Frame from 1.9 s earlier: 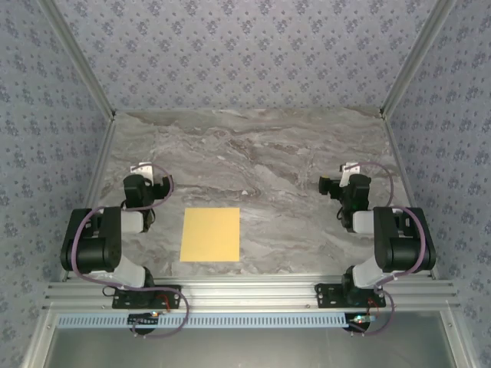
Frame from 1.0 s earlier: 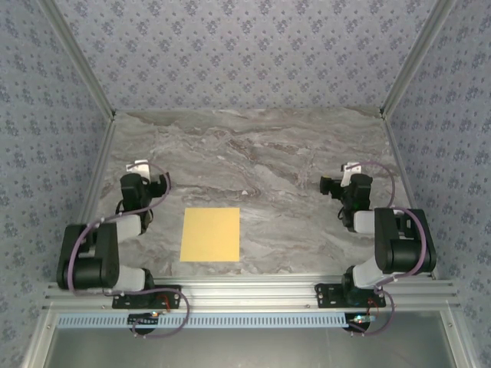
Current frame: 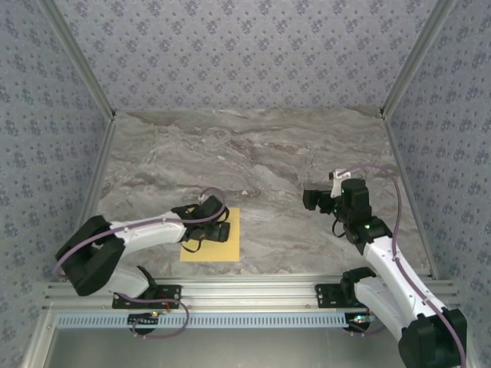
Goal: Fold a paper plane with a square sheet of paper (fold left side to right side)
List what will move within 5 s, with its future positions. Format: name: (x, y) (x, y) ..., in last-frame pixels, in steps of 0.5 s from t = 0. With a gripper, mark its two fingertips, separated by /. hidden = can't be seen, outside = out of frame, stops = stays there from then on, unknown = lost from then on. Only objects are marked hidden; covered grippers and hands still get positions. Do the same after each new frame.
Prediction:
yellow square paper sheet: (211, 234) (228, 222) (249, 211) (249, 211) (251, 209) (249, 208) (248, 204) (253, 195) (247, 196) (242, 196) (243, 200)
robot's left gripper: (197, 226)/(222, 230) (216, 216)/(241, 220) (239, 203)/(263, 208) (231, 212)/(254, 213) (231, 219)/(248, 218) (233, 218)/(247, 217) (225, 218)/(239, 216) (204, 205)/(218, 200) (208, 191)/(217, 194) (222, 193)/(223, 194) (225, 198)/(225, 198)
robot's right gripper: (307, 191)/(333, 190) (308, 194)/(334, 193) (306, 196)/(332, 196) (279, 197)/(304, 194) (256, 197)/(280, 193) (253, 203)/(275, 199) (257, 207)/(265, 205) (255, 195)/(259, 195) (253, 195)/(254, 194) (253, 195)/(254, 193) (271, 191)/(285, 187)

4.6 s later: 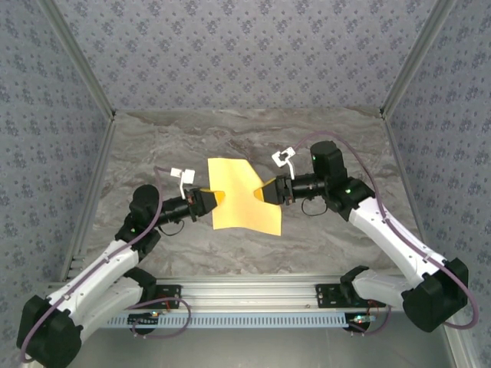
yellow square paper sheet: (242, 196) (243, 200) (245, 204) (248, 207) (254, 206) stops
robot's left gripper: (223, 194)/(223, 194) (225, 202)/(225, 202) (228, 206)/(228, 206) (232, 202)/(239, 200) (248, 202)/(257, 199) (251, 201)/(255, 199) (245, 200)/(252, 198) (238, 208)/(249, 205) stops
robot's right gripper: (254, 195)/(257, 192) (274, 193)/(289, 190) (267, 208)/(271, 208) (265, 214)/(268, 215) (266, 209)/(272, 210) (260, 195)/(267, 198) (261, 201)/(261, 201) (265, 202)/(266, 202) (265, 197)/(276, 199) (277, 196)/(293, 198) (277, 196)/(295, 198)

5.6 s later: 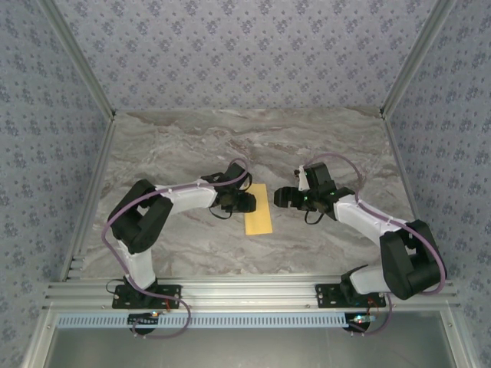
robot's left gripper: (240, 208)/(251, 208) (240, 208)/(251, 208) (240, 208)/(251, 208) (240, 208)/(251, 208) (240, 208)/(251, 208) (236, 203)/(251, 204) (254, 203)/(260, 202) (249, 210)/(253, 210) (234, 209)/(238, 209) (249, 210)/(253, 210) (249, 213)/(253, 212)
robot's right gripper: (276, 199)/(294, 201) (272, 203)/(290, 205) (267, 206)/(277, 207) (264, 207)/(270, 207) (263, 211)/(267, 211) stops

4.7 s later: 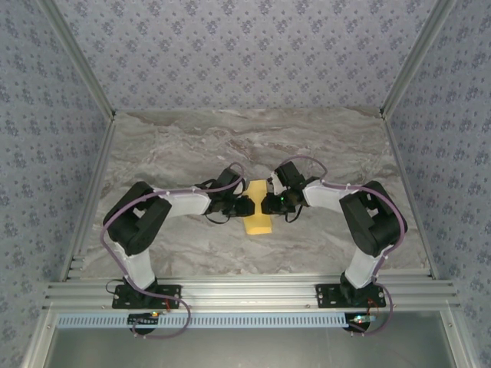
robot's left gripper: (249, 212)/(253, 212) (250, 212)/(253, 212) (250, 213)/(254, 213) (254, 229)/(258, 229) (252, 235)/(256, 236) (258, 231)/(262, 231) (261, 232)/(264, 232) (265, 243)/(267, 243) (249, 218)/(252, 217) (254, 216)/(256, 215) (254, 220)/(256, 219)
robot's right gripper: (263, 211)/(268, 212) (261, 199)/(265, 200) (255, 198)/(259, 198) stops

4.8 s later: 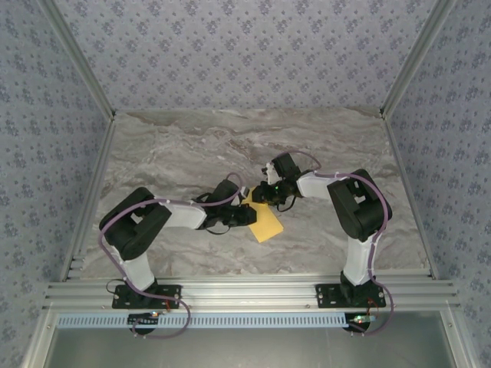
robot's left gripper: (254, 219)/(256, 219) (254, 220)/(256, 219) (254, 219)/(256, 219) (248, 215)/(250, 215) (235, 197)/(237, 197) (225, 191)/(228, 190) (239, 208)/(245, 207) (250, 217)/(256, 216) stops
robot's right gripper: (252, 200)/(257, 201) (259, 182)/(269, 184) (267, 223)/(271, 224) (270, 228)/(274, 228) (270, 228)/(274, 228) (267, 234)/(271, 235) (266, 225)/(275, 226) (279, 224)/(290, 227) (275, 226)/(285, 230) (271, 218)/(281, 221) (265, 197)/(275, 200)

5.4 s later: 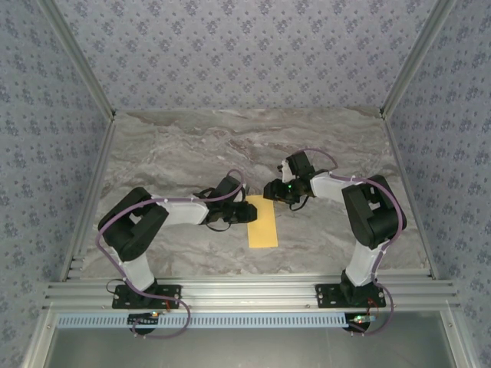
robot's left gripper: (250, 217)/(255, 216) (250, 217)/(255, 216) (247, 217)/(255, 216) (241, 212)/(253, 215) (260, 234)/(272, 243) (267, 235)/(282, 247) (264, 236)/(275, 246) (269, 242)/(269, 242) (264, 237)/(264, 237) (254, 232)/(254, 232) (249, 229)/(249, 229)
robot's right gripper: (264, 196)/(274, 199) (261, 198)/(270, 201) (262, 201)/(271, 203) (265, 199)/(267, 200) (265, 199)/(266, 199) (264, 200)/(266, 200) (264, 200)/(265, 201) (264, 200)/(266, 201) (260, 189)/(271, 192) (277, 205)/(285, 206) (273, 236)/(275, 236)

